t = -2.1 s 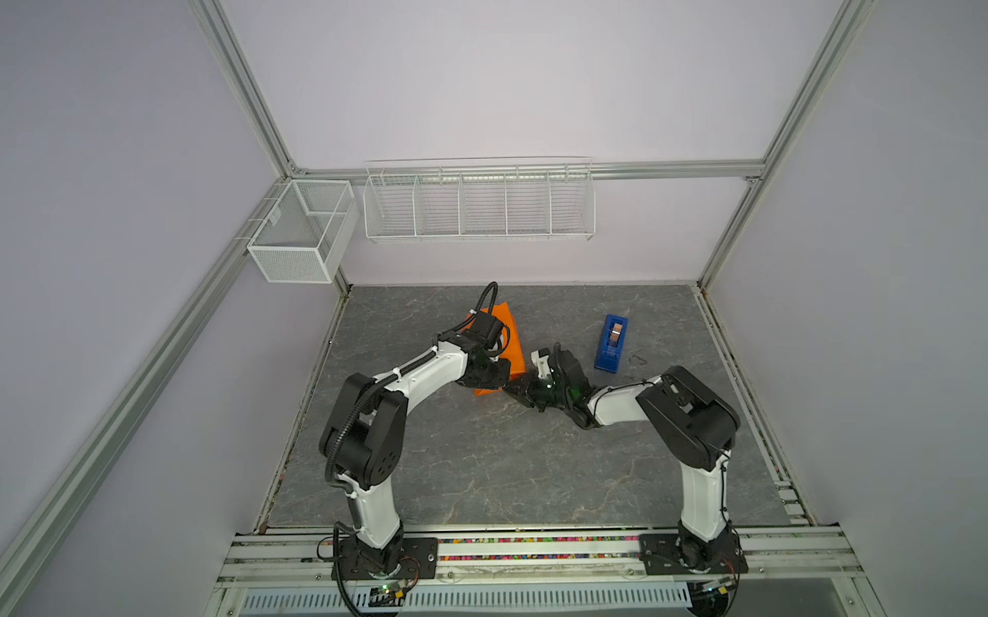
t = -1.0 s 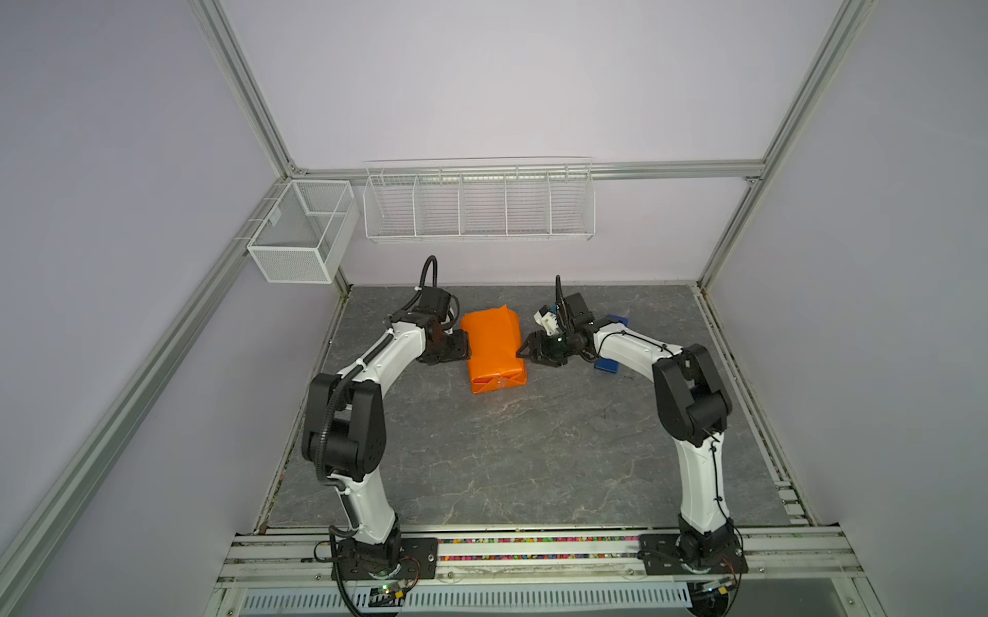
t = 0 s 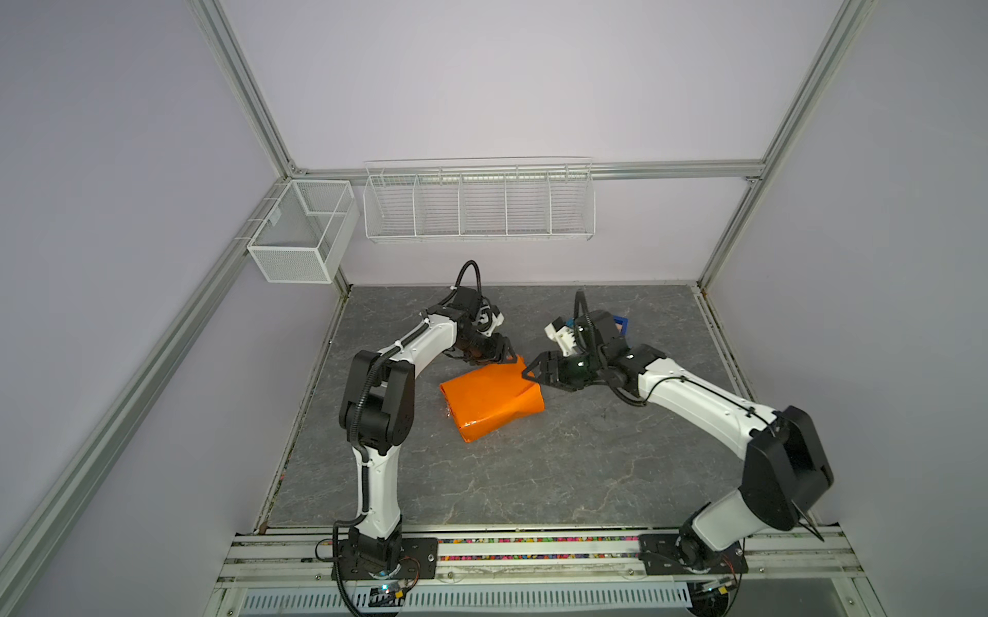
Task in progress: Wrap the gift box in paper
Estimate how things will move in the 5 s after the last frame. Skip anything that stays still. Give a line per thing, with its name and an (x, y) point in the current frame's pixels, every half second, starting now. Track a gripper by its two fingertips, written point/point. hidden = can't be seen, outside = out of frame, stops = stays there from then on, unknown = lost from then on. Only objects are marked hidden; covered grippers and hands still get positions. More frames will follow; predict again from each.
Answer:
gift box in orange wrapping paper: (492, 398) (505, 420) (505, 420) (508, 418) (585, 410) (567, 430) (555, 433) (558, 431) (552, 429) (544, 428) (536, 428)
robot's left gripper: (498, 362)/(517, 361) (522, 363)/(544, 366) (503, 353)/(526, 354) (475, 345)/(498, 345) (473, 355)/(495, 353) (496, 411)/(505, 410) (496, 434)/(500, 433) stops
robot's right gripper: (522, 376)/(539, 380) (557, 401)/(573, 412) (530, 410)/(539, 421) (534, 408)/(535, 409) (565, 390)/(566, 390) (564, 407)/(566, 407) (524, 414)/(537, 412) (555, 398)/(567, 396) (528, 410)/(541, 409) (498, 409)/(514, 406) (534, 409)/(538, 408)

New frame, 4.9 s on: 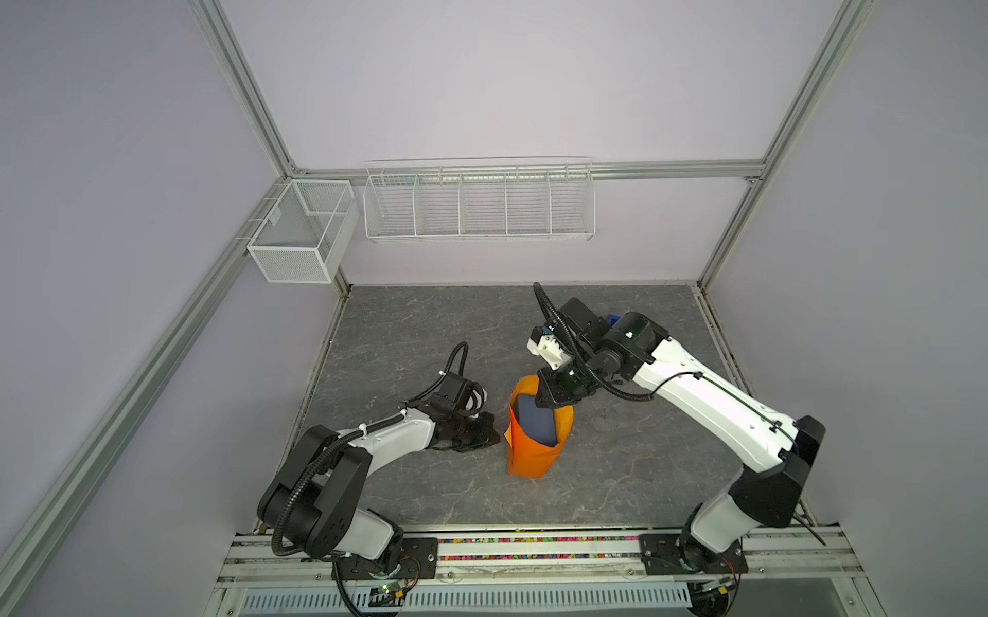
gift box in orange wrapping paper: (537, 427) (531, 430) (531, 428) (531, 427) (531, 426) (529, 426) (530, 416) (525, 412) (525, 412) (522, 409) (510, 397)
robot's left gripper: (497, 440)/(499, 440) (497, 441)/(498, 441) (496, 441)/(497, 441) (488, 410)/(490, 410) (512, 372)/(515, 372) (520, 381)/(522, 380) (512, 393)/(513, 392) (492, 401)/(493, 401) (486, 402)/(487, 401) (491, 396)/(492, 396) (486, 388)/(487, 387)
robot's right gripper: (537, 404)/(541, 402) (523, 434)/(524, 433) (533, 420)/(534, 420) (535, 415)/(541, 413) (571, 445)/(580, 443) (543, 464)/(546, 464) (551, 439)/(554, 440) (555, 411)/(558, 411) (564, 396)/(568, 397) (546, 434)/(550, 435) (535, 402)/(538, 403)

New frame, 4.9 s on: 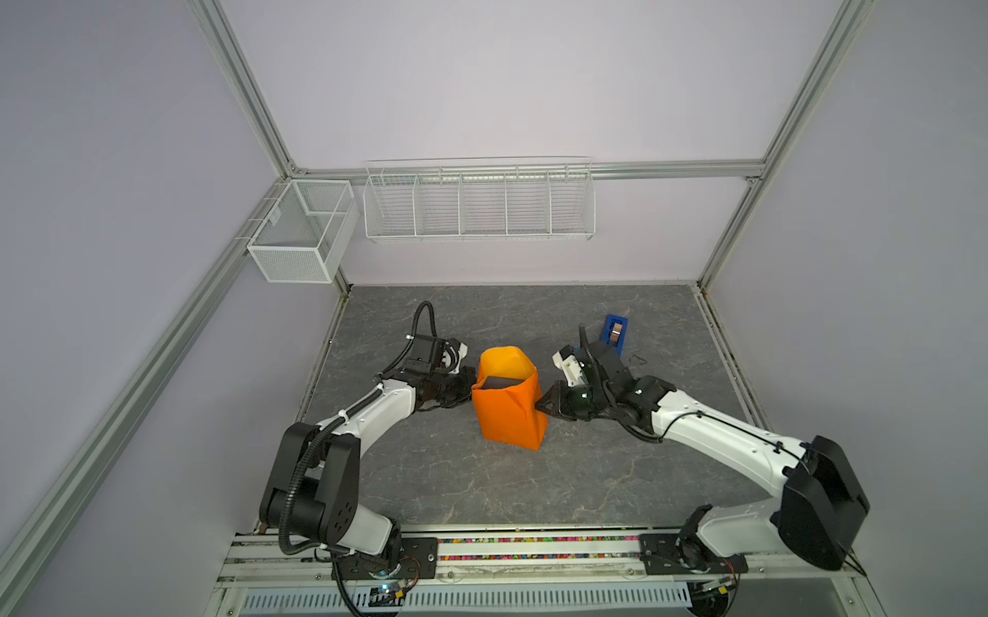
robot's left gripper: (487, 390)/(488, 390) (486, 380)/(487, 379) (488, 365)/(489, 365) (492, 387)/(493, 387) (489, 396)/(491, 396) (450, 373)/(470, 370) (456, 384)/(479, 390) (479, 388)/(499, 399) (485, 378)/(505, 390) (490, 380)/(507, 387) (495, 380)/(505, 383)
robot's right gripper: (535, 406)/(538, 407) (537, 388)/(540, 389) (540, 375)/(542, 376) (545, 403)/(547, 403) (551, 397)/(560, 399) (557, 409)/(582, 400) (533, 424)/(556, 401) (528, 402)/(554, 383) (529, 403)/(554, 386) (531, 391)/(559, 383) (526, 389)/(553, 385)

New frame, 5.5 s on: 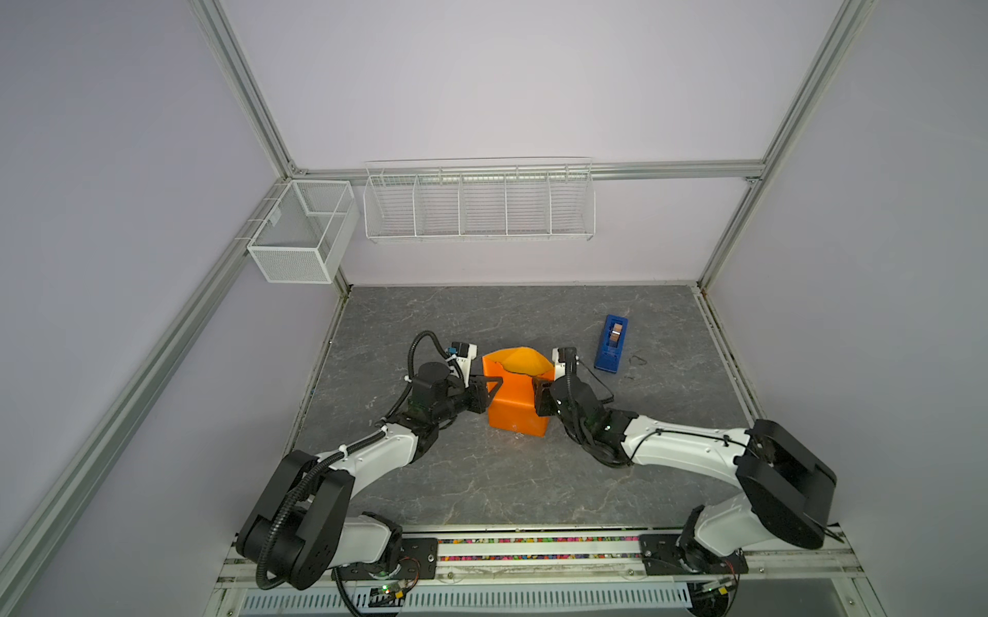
robot's left gripper: (493, 379)/(501, 380) (488, 378)/(489, 378) (480, 393)/(481, 393) (482, 388)/(484, 388) (486, 382)/(496, 382) (486, 382)/(493, 382) (486, 381)/(488, 381) (486, 380)/(488, 380) (486, 380)/(487, 380) (480, 386)/(488, 385) (457, 388)/(468, 385)
robot's right gripper: (532, 380)/(549, 379) (540, 373)/(542, 373) (524, 371)/(529, 370) (523, 377)/(535, 375) (537, 374)/(539, 374) (536, 377)/(541, 377) (541, 376)/(553, 374) (510, 395)/(515, 393) (507, 389)/(511, 388) stops

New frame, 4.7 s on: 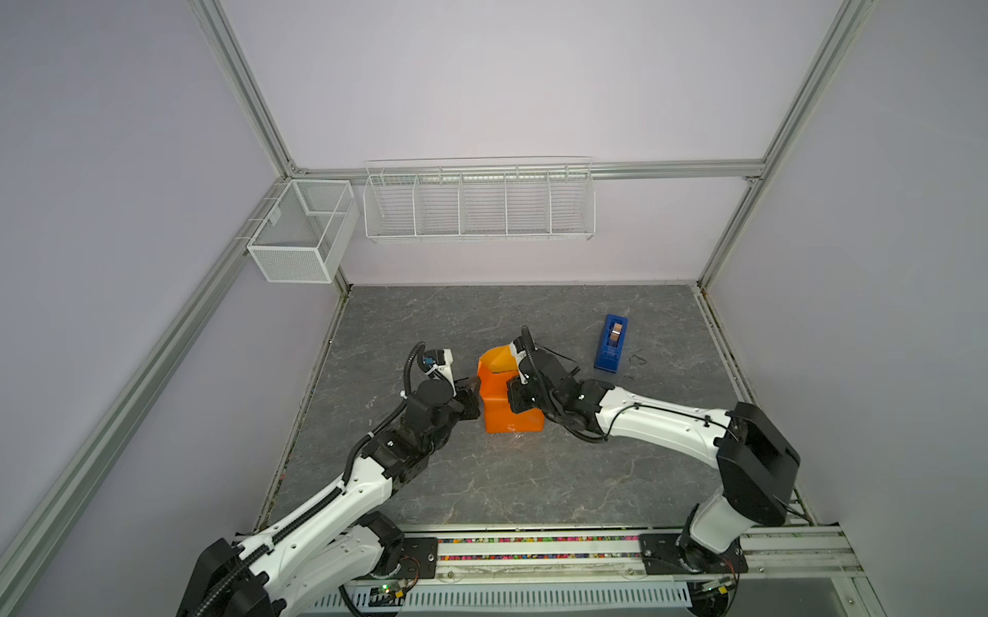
robot's left gripper: (468, 381)/(478, 379) (465, 390)/(476, 387) (475, 383)/(485, 381) (476, 381)/(485, 379) (479, 379)/(490, 377) (483, 381)/(498, 378) stops
robot's right gripper: (508, 384)/(511, 383) (508, 384)/(511, 383) (508, 384)/(512, 383) (508, 384)/(512, 383) (508, 384)/(512, 383) (511, 385)/(514, 384) (514, 375)/(519, 374) (503, 375)/(507, 374) (521, 379)/(525, 378) (557, 361)/(580, 361) (541, 387)/(564, 386)

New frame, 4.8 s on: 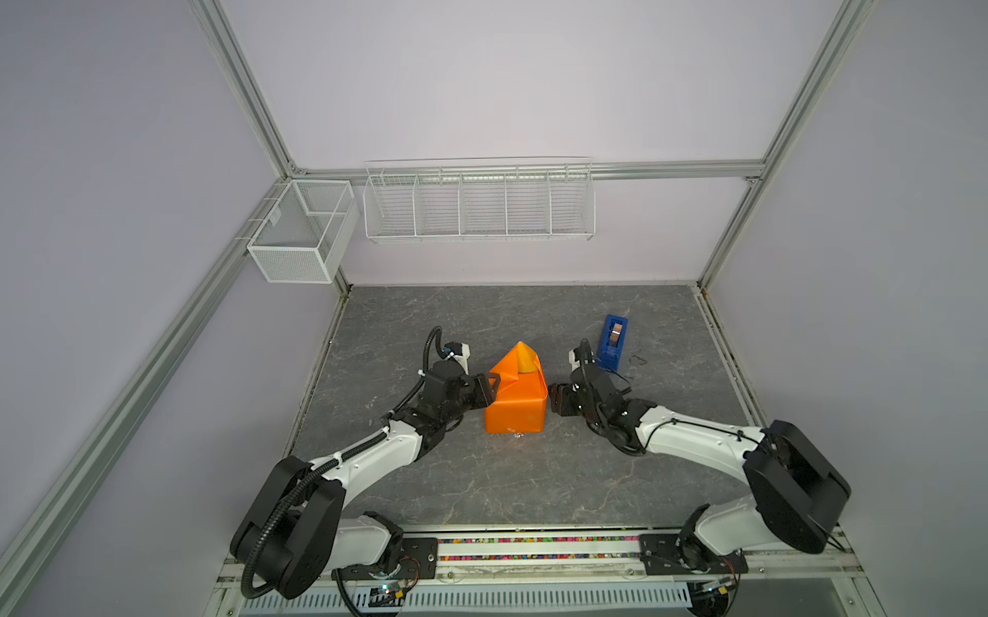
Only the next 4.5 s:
robot's right gripper: (548, 388)/(572, 387) (540, 385)/(564, 384) (537, 378)/(560, 377) (532, 382)/(556, 380) (527, 382)/(553, 378) (519, 384)/(547, 378) (519, 387)/(551, 377) (535, 367)/(560, 355) (528, 376)/(545, 364) (521, 375)/(535, 362)

